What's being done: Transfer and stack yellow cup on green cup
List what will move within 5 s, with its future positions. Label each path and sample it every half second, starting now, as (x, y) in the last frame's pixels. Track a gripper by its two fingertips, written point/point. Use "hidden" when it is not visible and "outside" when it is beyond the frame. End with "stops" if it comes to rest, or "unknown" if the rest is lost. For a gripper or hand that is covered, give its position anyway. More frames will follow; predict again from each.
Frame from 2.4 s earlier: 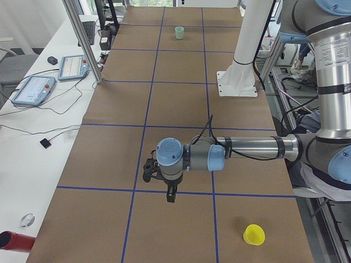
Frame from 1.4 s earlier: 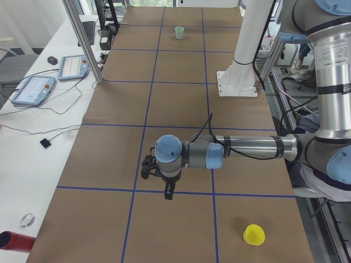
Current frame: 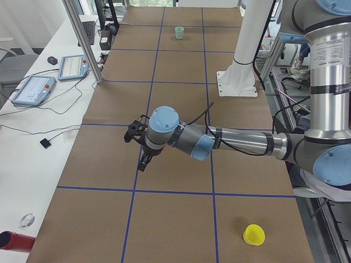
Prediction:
robot's left gripper: (142, 167)/(152, 150) (140, 165)/(144, 147) (143, 172)/(140, 153) (158, 194)/(146, 177) (181, 213)/(161, 203) (206, 210)/(183, 210) (229, 201)/(210, 210) (234, 205)/(219, 217) (240, 218)/(227, 231) (247, 217)/(235, 232) (251, 222)/(241, 238)
robot's right gripper: (177, 5)/outside (179, 7)/(178, 2) (180, 8)/(179, 3) stops

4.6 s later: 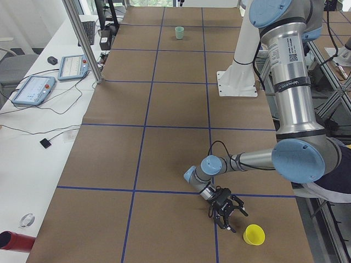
yellow cup: (254, 235) (254, 235) (254, 235) (254, 235) (256, 237) (257, 240) (263, 247) hidden hidden hidden hidden
robot's left gripper: (247, 217)/(236, 232) (252, 223)/(241, 239) (257, 227)/(247, 245) (260, 230)/(252, 248) (263, 233)/(255, 252) (265, 238)/(259, 252) (269, 242)/(262, 256) outside outside outside outside

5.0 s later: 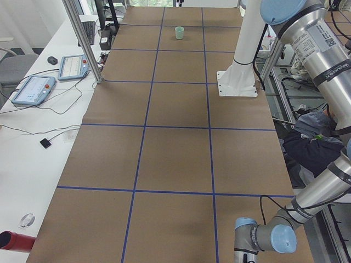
yellow cup: hidden hidden hidden hidden (134, 127) (153, 80) (164, 68) (173, 61) stops
robot's left gripper: outside outside (138, 262)/(133, 243) (121, 202)/(127, 186) (125, 132)/(138, 123) (146, 87)/(159, 84) (159, 71)/(170, 69) (170, 65)/(180, 63) (170, 62)/(180, 60) (168, 61)/(178, 60) (167, 62)/(177, 61)
robot's right gripper: (180, 9)/(178, 5) (180, 9)/(177, 5) (180, 9)/(177, 5) (180, 9)/(177, 6) (178, 8)/(176, 5) (174, 6)/(171, 3) (166, 6)/(165, 5) (158, 13)/(158, 14) (159, 25)/(159, 26) (163, 36)/(164, 36) (167, 43)/(168, 41)

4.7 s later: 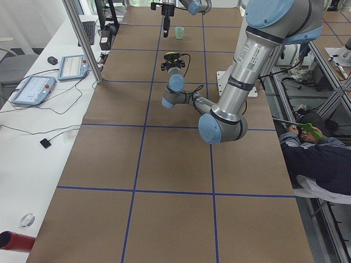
robot's left gripper: (167, 62)/(177, 60) (168, 62)/(178, 61) (170, 63)/(179, 62) (170, 62)/(180, 61) (170, 62)/(180, 61) (170, 62)/(180, 61) (171, 62)/(181, 61) (172, 62)/(182, 61) stops
robot's right gripper: (165, 40)/(166, 39) (168, 45)/(169, 43) (173, 49)/(172, 45) (175, 53)/(174, 49) (177, 56)/(175, 52) (178, 58)/(176, 55) (176, 60)/(175, 57) (176, 60)/(175, 58) (176, 60)/(175, 59) (176, 59)/(176, 59) (174, 58)/(174, 57)

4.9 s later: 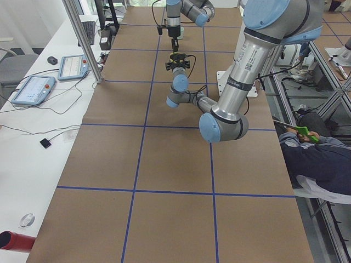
yellow cup: (175, 59) (164, 49) (156, 39) (154, 30) (154, 23) (160, 20) (167, 18) (169, 18) (171, 18) (174, 18) (176, 21)
robot's left gripper: (171, 62)/(184, 61) (171, 62)/(184, 61) (164, 64)/(177, 63) (143, 80)/(156, 77) (124, 101)/(138, 95) (121, 129)/(134, 117) (131, 156)/(142, 141) (140, 182)/(148, 164) (151, 194)/(157, 176) (158, 193)/(163, 174) (160, 186)/(165, 167)
robot's right gripper: (175, 59)/(175, 58) (167, 51)/(167, 51) (154, 37)/(154, 36) (151, 27)/(151, 27) (155, 21)/(155, 21) (160, 20)/(160, 19) (167, 17)/(167, 17) (172, 16)/(172, 16) (172, 16)/(172, 16) (174, 18)/(173, 18) (175, 21)/(175, 21)

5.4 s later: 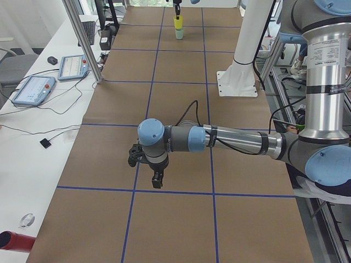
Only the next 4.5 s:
yellow cup: (178, 22) (179, 25) (179, 28) stops
robot's left gripper: (160, 185)/(165, 166) (160, 185)/(165, 166) (160, 185)/(165, 166) (162, 186)/(166, 167) (163, 188)/(167, 169) (164, 189)/(168, 170) (163, 192)/(167, 173) (163, 194)/(168, 175) stops
robot's right gripper: (178, 22)/(178, 22) (179, 22)/(179, 22) (178, 22)/(178, 22) (178, 23)/(176, 20) (175, 18)/(173, 14) (174, 8)/(173, 4) (179, 7)/(178, 2) stops

